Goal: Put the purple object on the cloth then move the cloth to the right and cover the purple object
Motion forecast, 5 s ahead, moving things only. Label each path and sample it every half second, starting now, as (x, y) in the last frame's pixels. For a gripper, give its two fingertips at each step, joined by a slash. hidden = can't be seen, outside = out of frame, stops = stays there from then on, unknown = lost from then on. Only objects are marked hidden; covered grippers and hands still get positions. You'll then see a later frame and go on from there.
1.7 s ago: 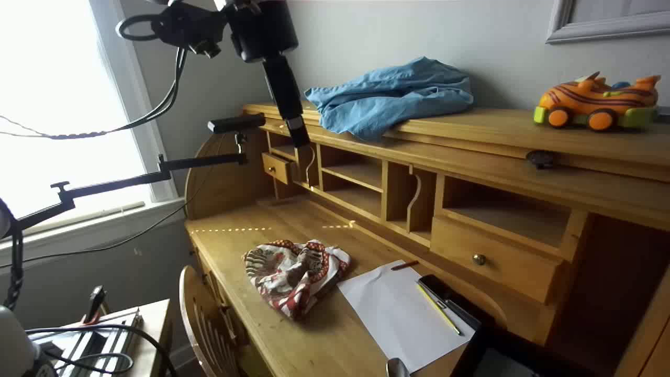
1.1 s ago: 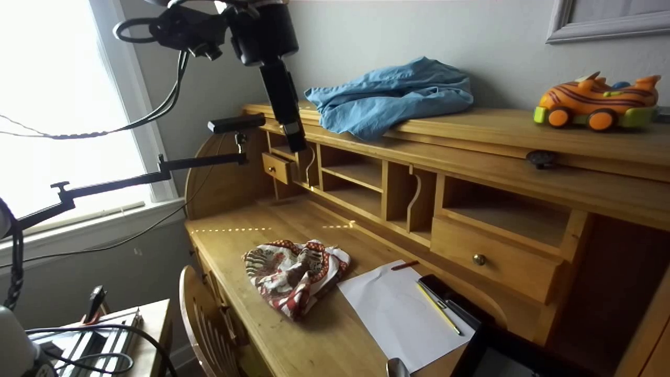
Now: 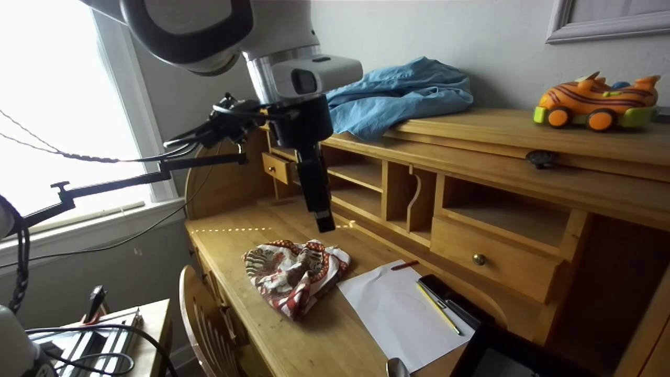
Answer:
gripper: (329, 229)/(327, 202) (321, 244)/(322, 215) (341, 267)/(335, 234) (344, 286)/(330, 250) (336, 327)/(323, 286) (336, 336)/(324, 294) (331, 354)/(316, 312) outside/(329, 340) outside/(331, 362) outside/(338, 369) outside

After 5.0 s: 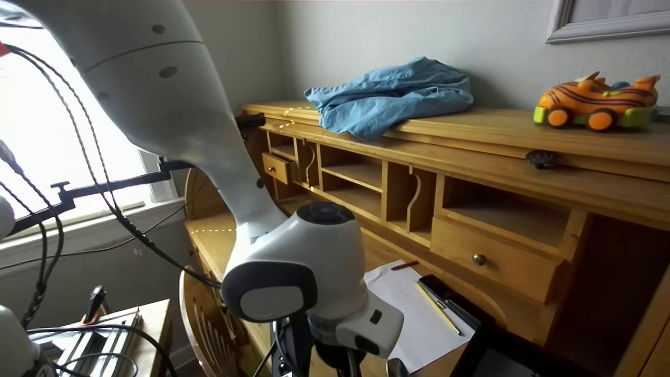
small purple object: hidden hidden (341, 346) (335, 320) (327, 286) (318, 269) (312, 259) (305, 248) (297, 240) (293, 233) (287, 226)
gripper: outside outside (357, 370)/(354, 362) (344, 318)/(341, 312) (339, 289)/(336, 284) (327, 270)/(324, 266) (319, 263)/(316, 258) (314, 251)/(312, 247) (303, 244)/(302, 240) (300, 238)/(298, 235) (293, 230)/(292, 227)

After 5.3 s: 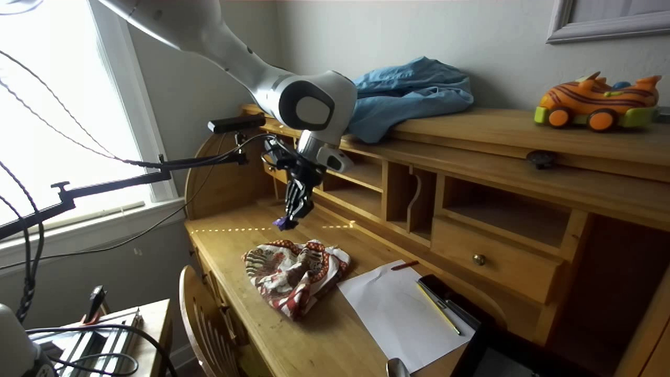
small purple object: (284, 223) (285, 249) (292, 268) (292, 268) (292, 268) (292, 268) (292, 268) (292, 268) (292, 268) hidden hidden
gripper: (290, 228)/(288, 225) (289, 231)/(284, 219) (302, 238)/(292, 223) (308, 251)/(297, 236) (317, 263)/(299, 245) (314, 272)/(295, 254) (311, 278)/(287, 261) (320, 282)/(292, 267) (315, 287)/(286, 274) (308, 293)/(284, 282) (308, 302)/(301, 298)

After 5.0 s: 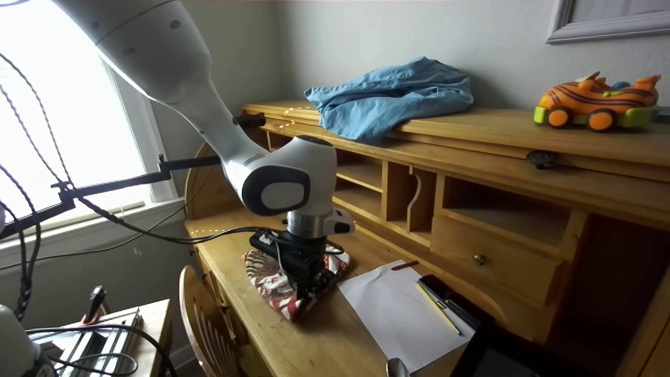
small purple object: hidden hidden hidden hidden hidden hidden hidden (296, 284) (302, 297) (307, 308) (309, 313)
red and white patterned cloth: (295, 278) (295, 278) (295, 278) (295, 278) (295, 278) (295, 278) (297, 280) (302, 292) (307, 306) (312, 317) (313, 321)
gripper: (308, 302)/(301, 298) (310, 307)/(309, 307) (318, 305)/(303, 294) (320, 300)/(292, 280) (309, 300)/(287, 284) (302, 298)/(295, 293) (305, 301)/(304, 300) (320, 319)/(319, 319) (328, 339)/(328, 338) (327, 365)/(326, 364) (334, 348)/(334, 347)

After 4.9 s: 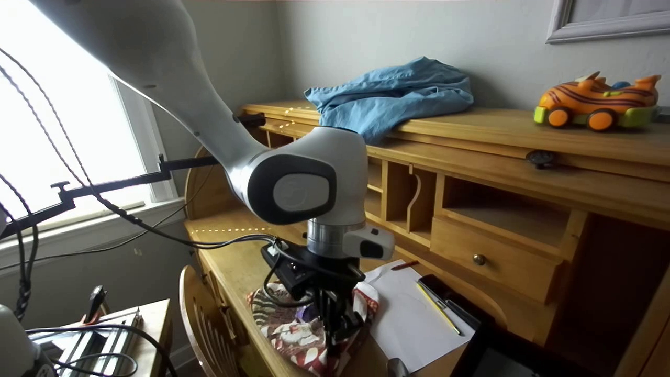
red and white patterned cloth: (313, 322) (314, 315) (316, 311) (317, 308) (318, 305) stops
gripper: (334, 353)/(333, 352) (337, 313)/(336, 313) (339, 284)/(338, 283) (335, 273)/(334, 273) (342, 265)/(341, 264) (341, 259)/(341, 259) (341, 258)/(341, 258) (340, 260)/(340, 260) (337, 262)/(337, 262) (337, 266)/(333, 261) (337, 257)/(322, 245)

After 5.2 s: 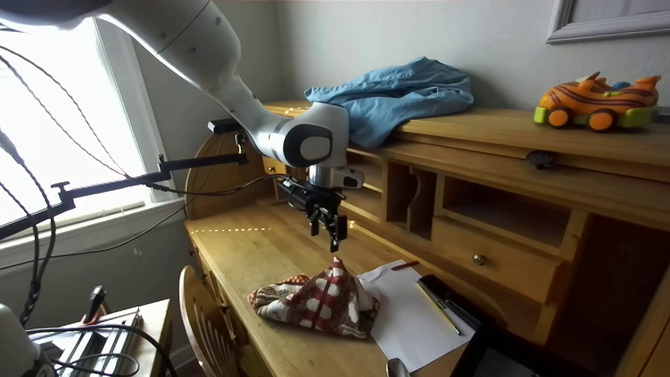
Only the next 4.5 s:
gripper: (334, 251)/(316, 236) (311, 243)/(300, 230) (279, 250)/(274, 238) (274, 249)/(269, 239) (274, 258)/(269, 246) (268, 268)/(264, 256) (260, 281)/(259, 272) (261, 289)/(263, 282) (267, 289)/(269, 281) (263, 297)/(264, 293)

